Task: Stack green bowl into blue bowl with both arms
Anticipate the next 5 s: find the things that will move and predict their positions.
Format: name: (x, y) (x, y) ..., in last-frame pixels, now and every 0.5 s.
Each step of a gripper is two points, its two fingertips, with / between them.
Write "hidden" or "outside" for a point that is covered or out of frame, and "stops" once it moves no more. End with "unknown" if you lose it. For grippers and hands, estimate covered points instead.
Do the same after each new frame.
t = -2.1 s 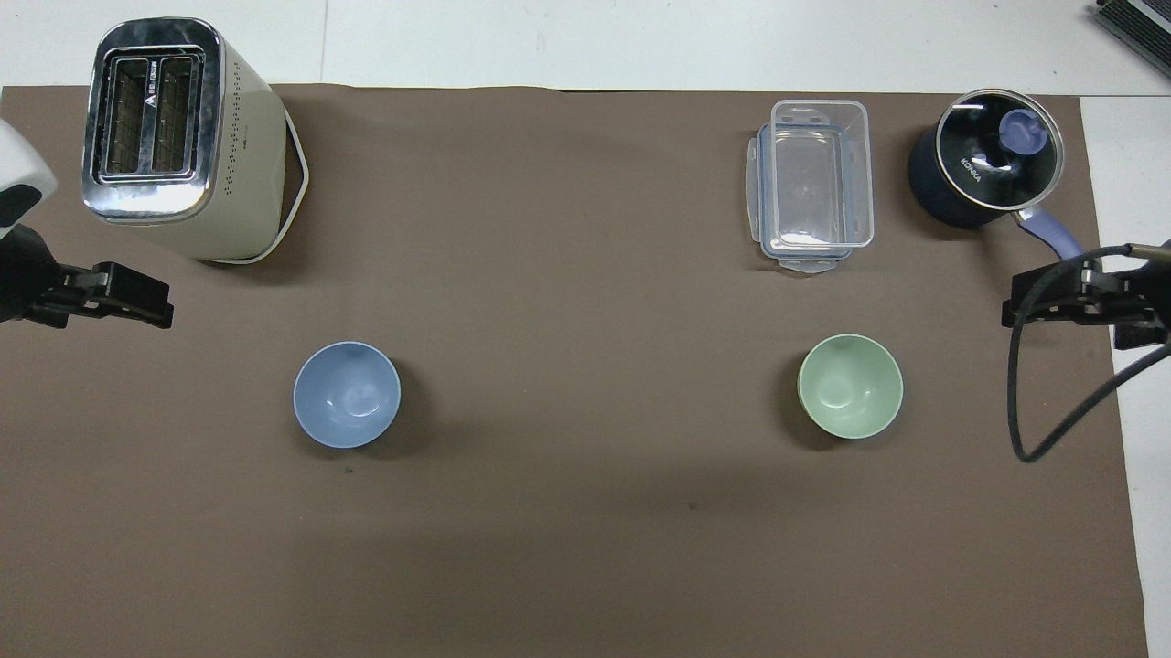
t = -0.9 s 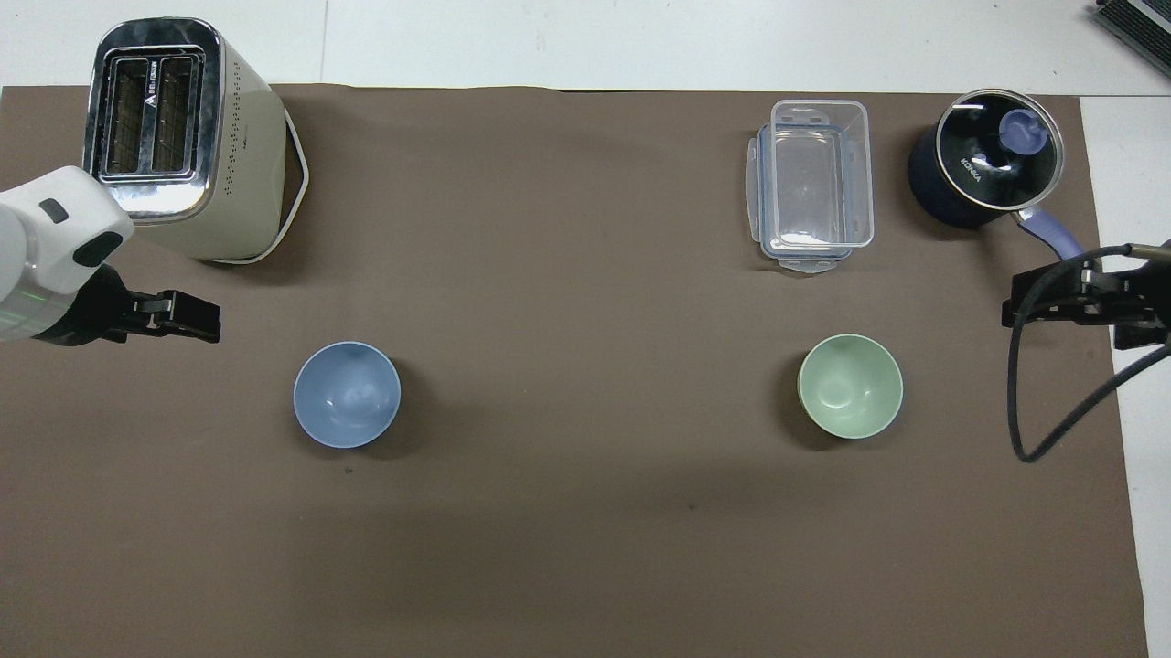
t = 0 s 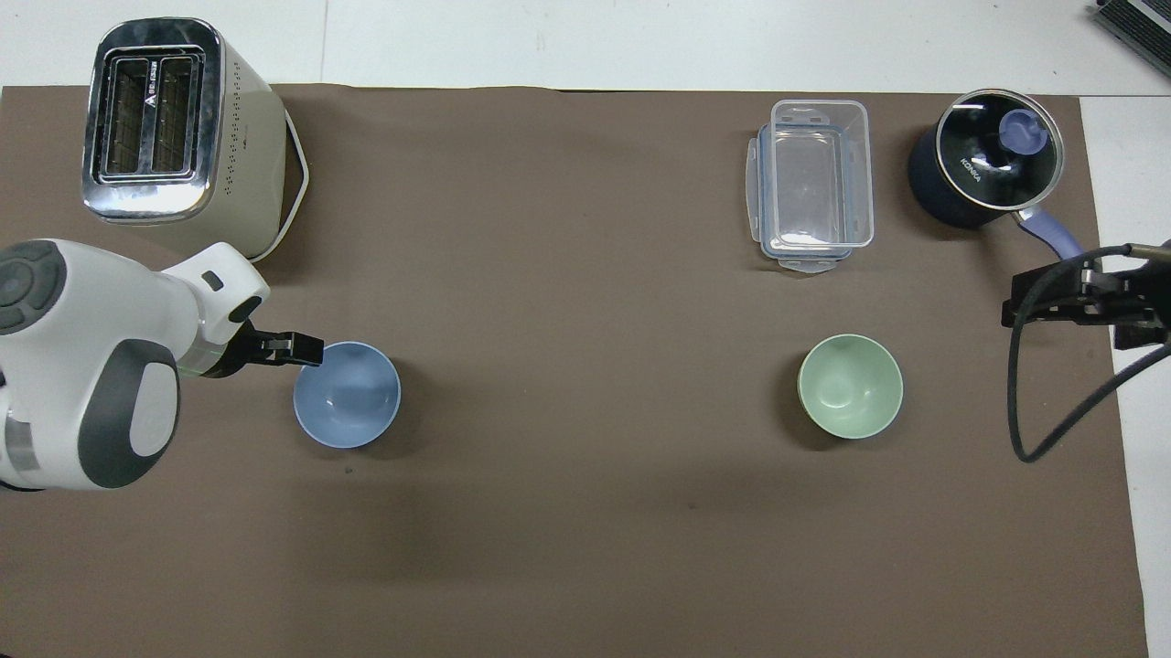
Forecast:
blue bowl: (346, 393) (354, 394) (362, 379) (395, 360) (480, 393) (559, 433) (576, 442) stops
robot's left gripper: (314, 358)/(244, 358) (349, 389)/(300, 388) (322, 377)/(319, 377) (333, 357)/(330, 357) (471, 403)/(468, 404) (534, 441)/(521, 441) (473, 358)/(406, 368) (329, 304)/(255, 312) (217, 297)/(133, 299) (183, 295)/(91, 294) (184, 295)/(92, 294)
robot's right gripper: (1115, 336)/(1009, 316) (1115, 336)/(1009, 316) (1117, 336)/(1010, 316) (1116, 336)/(1009, 316) (1118, 336)/(1011, 316) (1118, 340)/(1011, 320) (1118, 337)/(1012, 316) (1080, 313)/(982, 303) (996, 332)/(918, 327) (929, 361)/(863, 358) (913, 377)/(851, 377)

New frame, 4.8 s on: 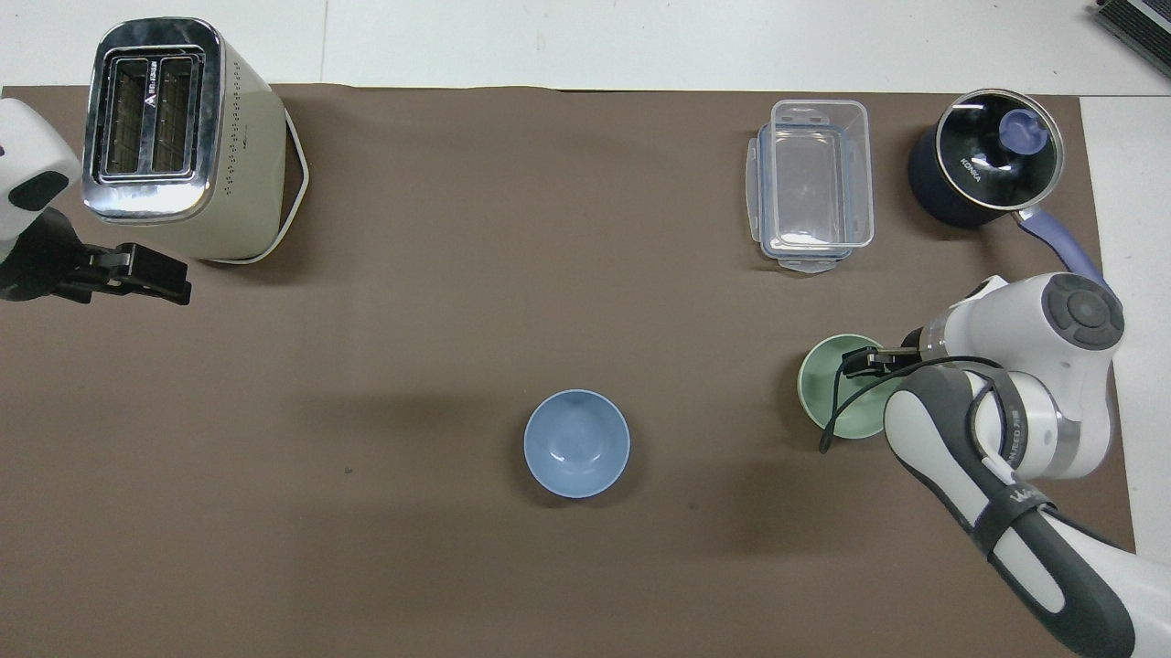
green bowl: (851, 386) (851, 386) (848, 386) (829, 383) (750, 400) (648, 433) (588, 450) (578, 448) stops
robot's right gripper: (914, 375)/(851, 373) (916, 375)/(853, 376) (904, 376)/(871, 377) (889, 377)/(886, 377) (796, 392)/(793, 393) (671, 428)/(668, 429) (644, 440)/(641, 441) (632, 436)/(629, 437) (631, 436)/(629, 437) (638, 435)/(621, 438) (671, 405)/(620, 414)

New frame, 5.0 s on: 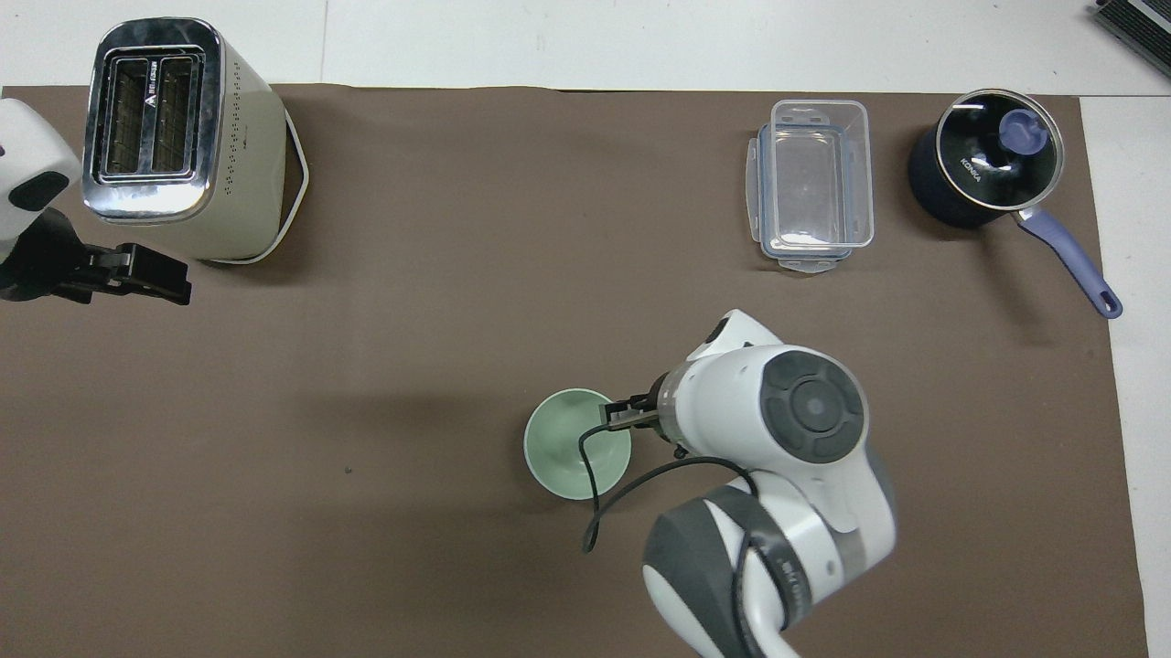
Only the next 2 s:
robot's right gripper: (672, 405)/(620, 414) (859, 341)/(779, 333) (1034, 324)/(932, 309) (1090, 297)/(983, 276) (1085, 311)/(979, 291)

